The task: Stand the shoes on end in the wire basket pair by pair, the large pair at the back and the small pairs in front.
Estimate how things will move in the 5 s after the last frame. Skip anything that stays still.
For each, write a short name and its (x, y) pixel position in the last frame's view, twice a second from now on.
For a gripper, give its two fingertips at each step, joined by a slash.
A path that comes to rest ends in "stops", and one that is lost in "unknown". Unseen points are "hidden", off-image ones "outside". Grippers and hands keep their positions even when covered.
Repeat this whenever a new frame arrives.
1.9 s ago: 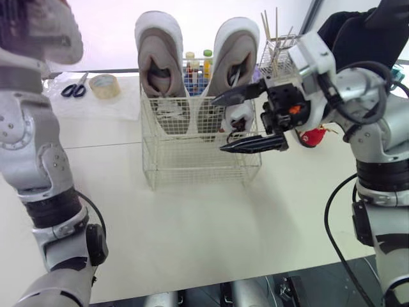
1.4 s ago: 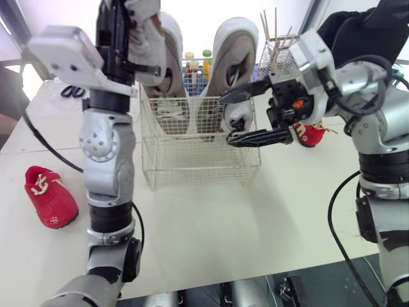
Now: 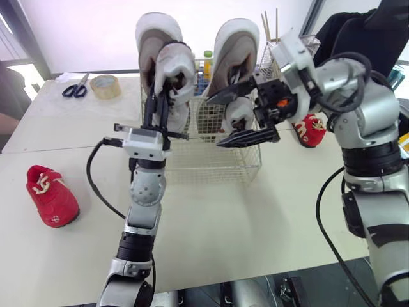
small white shoe: (174, 86) (182, 90) (186, 104) (178, 113) (171, 122) (167, 125) stops
left gripper: (155, 78)/(167, 82) (164, 81)/(176, 86) (170, 96)/(181, 102) (158, 103)/(176, 112) (146, 110)/(172, 123) (145, 112)/(171, 127) (142, 119)/(164, 133) (128, 134)/(146, 147) (130, 137)/(143, 156) (143, 138)/(154, 158) (155, 139)/(165, 160)
right gripper: (206, 103)/(216, 145) (206, 103)/(216, 145) (204, 102)/(215, 145) (204, 102)/(214, 145) (203, 101)/(213, 144) (200, 101)/(211, 143) (198, 101)/(209, 143) (231, 73)/(231, 112) (284, 44)/(269, 76) (296, 77)/(282, 101) (308, 110)/(295, 126)

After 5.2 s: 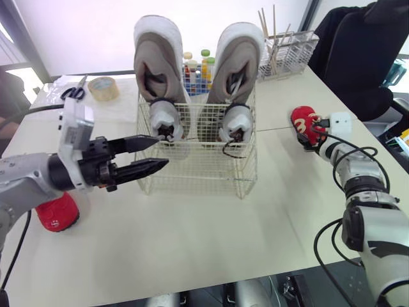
small red shoe: (307, 127) (304, 123) (265, 54) (215, 34) (179, 90) (173, 113) (172, 117) (181, 103) (189, 91) (197, 78) (204, 75)
left gripper: (160, 139)/(169, 161) (165, 135)/(175, 156) (152, 107)/(160, 122) (139, 91)/(145, 102) (132, 100)/(137, 111) (129, 104)/(137, 118) (136, 108)/(146, 120) (145, 108)/(154, 112) (153, 103)/(162, 103) (160, 94)/(169, 95) (161, 103)/(172, 107)
right gripper: (313, 123)/(300, 136) (310, 121)/(303, 133) (288, 53)/(279, 68) (254, 34)/(248, 52) (225, 88)/(227, 108) (215, 105)/(222, 121) (225, 96)/(232, 113) (264, 57)/(265, 81) (265, 46)/(265, 69) (239, 53)/(242, 69) (224, 63)/(229, 71)

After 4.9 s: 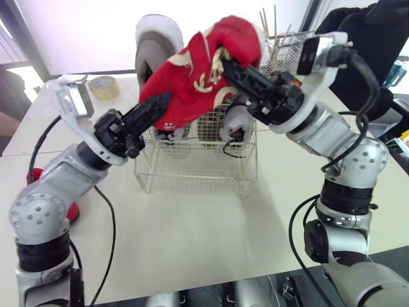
small red shoe: (200, 74) (218, 77) (242, 132) (236, 152) (238, 159) (231, 156) (221, 157) (210, 159) (204, 160) (202, 160) (206, 160)
small red shoe: (52, 199) (52, 199) (52, 199) (52, 199) (52, 199) (52, 199) (52, 199) (52, 199) (49, 202) (45, 196) (51, 148)
left gripper: (162, 93)/(172, 93) (155, 142)/(170, 161) (137, 129)/(153, 148) (133, 128)/(150, 147) (134, 129)/(151, 148) (126, 128)/(144, 145) (112, 130)/(133, 145) outside outside (30, 172)/(36, 179) (37, 127)/(43, 139)
right gripper: (222, 60)/(226, 72) (234, 74)/(242, 67) (251, 107)/(257, 129) (242, 133)/(249, 151) (228, 139)/(248, 171) (247, 116)/(256, 153) (253, 95)/(259, 138) (217, 87)/(236, 139) (204, 84)/(226, 138) (207, 85)/(226, 136) (213, 82)/(228, 134)

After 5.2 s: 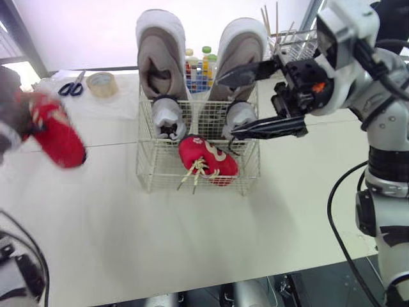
small white shoe: (167, 125) (167, 125) (171, 125) (174, 124) (178, 124) hidden (181, 122) (179, 122) (177, 122) stops
small red shoe: (208, 160) (206, 160) (209, 159) (212, 158) (216, 157) (225, 155) (218, 157) (215, 156) (210, 157) (208, 157) (206, 157)
small red shoe: (54, 129) (134, 109) (146, 115) (157, 121) (171, 119) (179, 119) (175, 141) (171, 151) (161, 152) (157, 151) (154, 151)
left gripper: (40, 109)/(46, 123) (120, 69)/(123, 78) (133, 75)/(138, 90) (146, 82)/(153, 101) (157, 83)/(164, 102) (158, 87)/(168, 98) (163, 111)/(171, 132) (153, 124)/(171, 148) (124, 130)/(156, 156) (98, 147)/(125, 173) (82, 158)/(107, 183)
right gripper: (215, 81)/(229, 133) (224, 81)/(231, 128) (220, 82)/(227, 129) (215, 83)/(223, 130) (215, 80)/(223, 127) (215, 80)/(223, 127) (215, 82)/(221, 129) (214, 83)/(221, 129) (221, 89)/(226, 133) (248, 105)/(248, 141) (264, 114)/(262, 146)

